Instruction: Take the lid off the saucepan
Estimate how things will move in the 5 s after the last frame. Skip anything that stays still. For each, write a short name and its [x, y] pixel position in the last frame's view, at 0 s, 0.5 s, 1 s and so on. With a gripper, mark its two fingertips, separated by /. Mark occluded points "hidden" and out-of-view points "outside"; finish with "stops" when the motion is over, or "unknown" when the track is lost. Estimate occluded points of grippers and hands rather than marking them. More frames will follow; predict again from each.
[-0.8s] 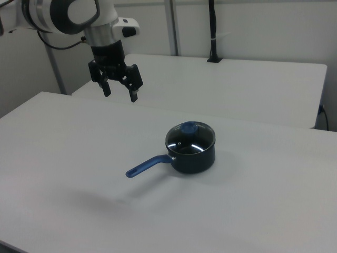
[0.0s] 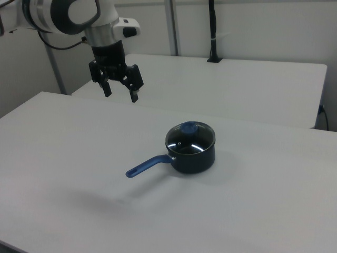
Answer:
glass lid with blue knob: [190, 138] [190, 138] [190, 138] [190, 138] [190, 138] [190, 138] [192, 134] [185, 139] [169, 161] [158, 180] [148, 199]
gripper: [135, 101]/[110, 96] [150, 106]/[128, 99] [194, 128]/[180, 114] [199, 134]/[189, 118] [193, 135]/[183, 119] [193, 140]/[184, 126] [193, 138]/[187, 128] [187, 130]/[178, 121] [171, 176]/[153, 167] [165, 218]/[147, 212] [150, 205]/[134, 200]

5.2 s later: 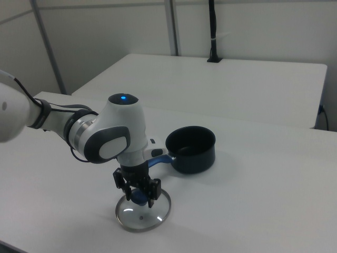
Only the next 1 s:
gripper: [151, 205]/[132, 199] [162, 194]/[135, 185] [160, 134]/[137, 122]

